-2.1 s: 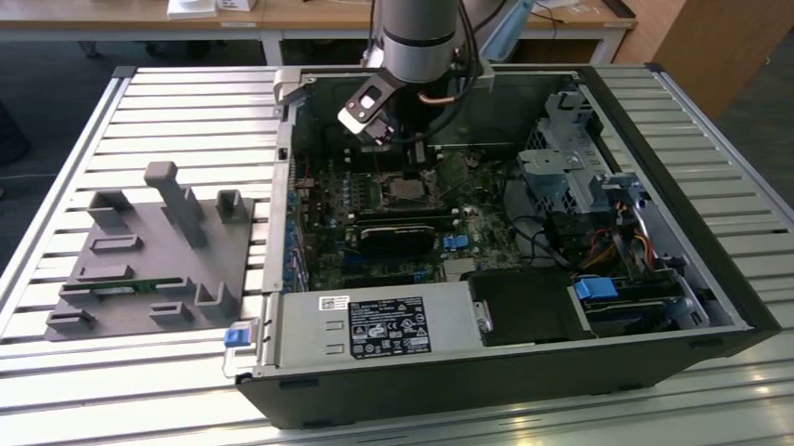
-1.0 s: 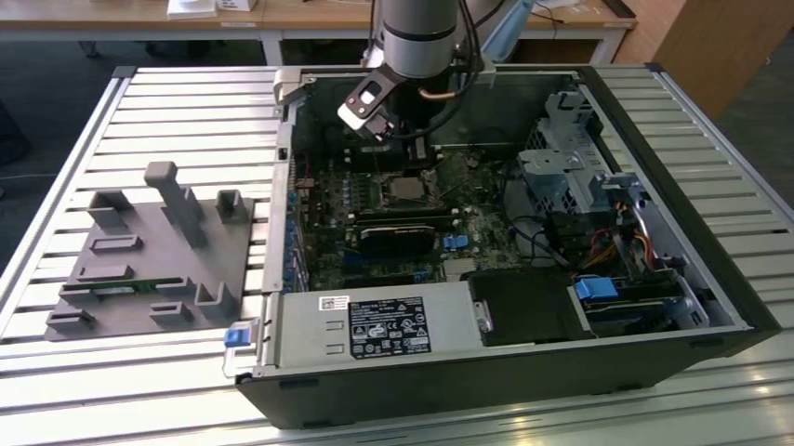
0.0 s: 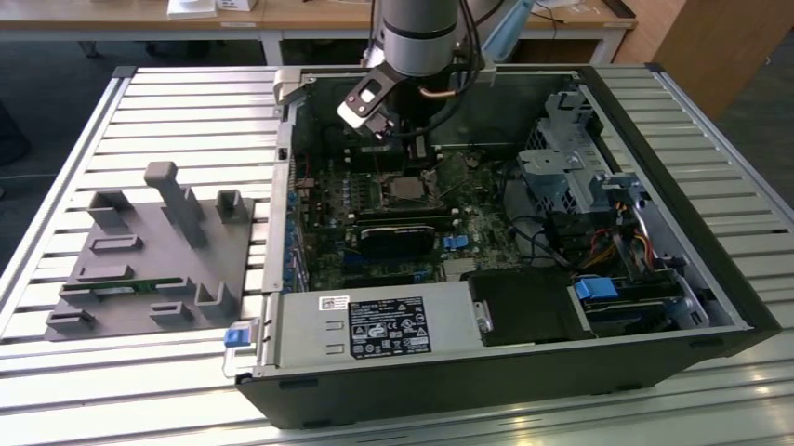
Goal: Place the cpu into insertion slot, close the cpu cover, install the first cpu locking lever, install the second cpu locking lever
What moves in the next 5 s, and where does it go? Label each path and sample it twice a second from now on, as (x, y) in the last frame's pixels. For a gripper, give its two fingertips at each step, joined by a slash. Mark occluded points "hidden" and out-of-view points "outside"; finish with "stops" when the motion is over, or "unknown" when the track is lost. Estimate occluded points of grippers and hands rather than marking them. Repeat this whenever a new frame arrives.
gripper: (410, 182)/(410, 181) (411, 181)/(410, 180) (411, 181)/(410, 180) (411, 180)/(411, 179) (411, 177)/(411, 177) (412, 172)/(411, 171) (412, 168)/(412, 168) (412, 171)/(412, 170) (414, 173)/(413, 172) (422, 173)/(422, 172) (423, 169)/(423, 168)

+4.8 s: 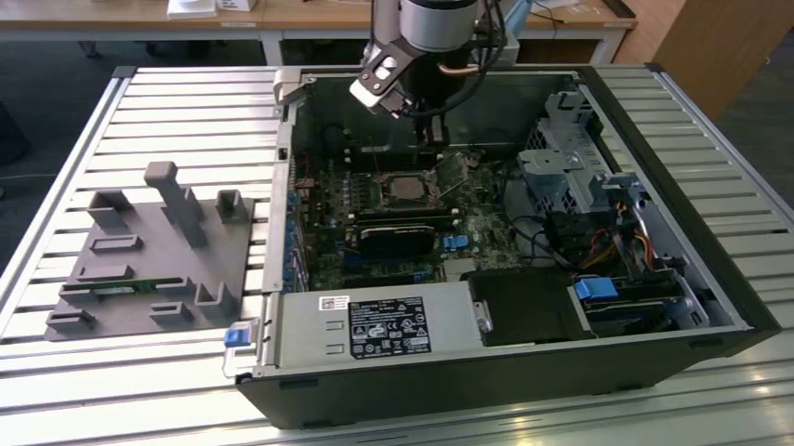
gripper: (422, 171)/(422, 170) (428, 169)/(428, 168) (435, 168)/(435, 167) (437, 164)/(437, 163) (446, 163)/(446, 162) (455, 164)/(454, 163) (456, 165)/(456, 164) (459, 164)/(459, 163) (464, 164)/(463, 163) stops

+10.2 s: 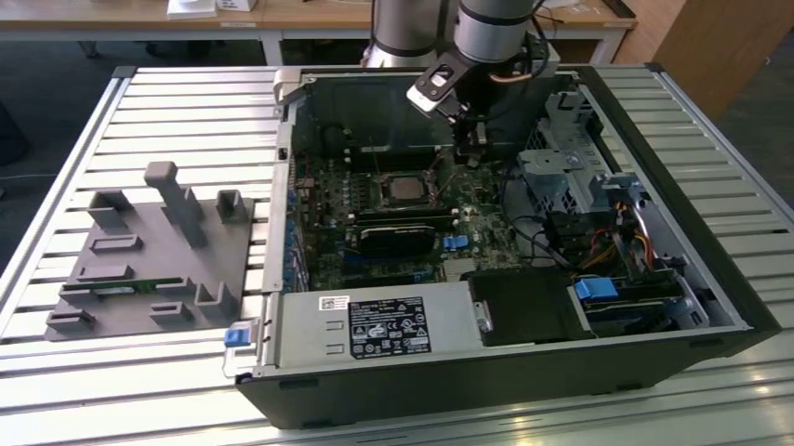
metal CPU locking lever: (445, 181) (443, 180) (441, 180) (439, 179) (437, 178) (435, 178) (433, 177) (431, 177) (428, 177) stops
gripper: (458, 170)/(457, 169) (455, 170)/(454, 169) (452, 170)/(451, 169) (449, 170)/(449, 170) (446, 171)/(445, 170) (442, 171)/(442, 170) (438, 171)/(438, 170) (433, 172)/(433, 171) (429, 172)/(428, 171) (424, 172)/(423, 171) (419, 173)/(419, 172)

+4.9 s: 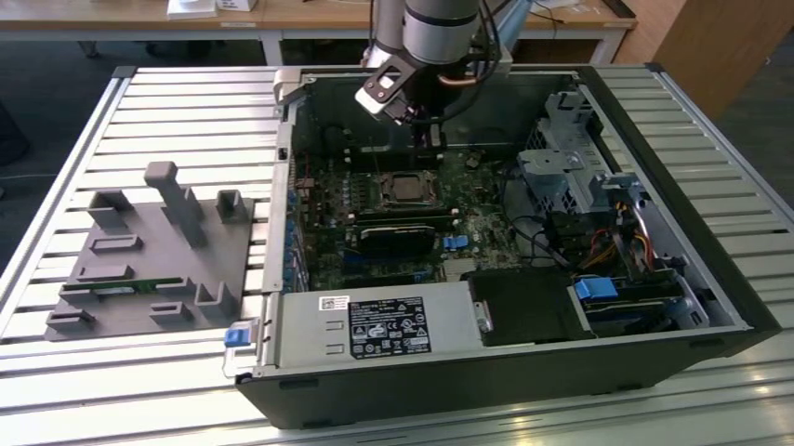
gripper: (420, 172)/(420, 172) (416, 173)/(415, 172) (411, 173)/(411, 172) (407, 173)/(407, 172) (402, 174)/(402, 173) (400, 174)/(400, 173) (399, 175)/(399, 174) (398, 175)/(398, 174) (397, 176)/(396, 175) (395, 178)/(395, 177) (395, 183)/(395, 182)

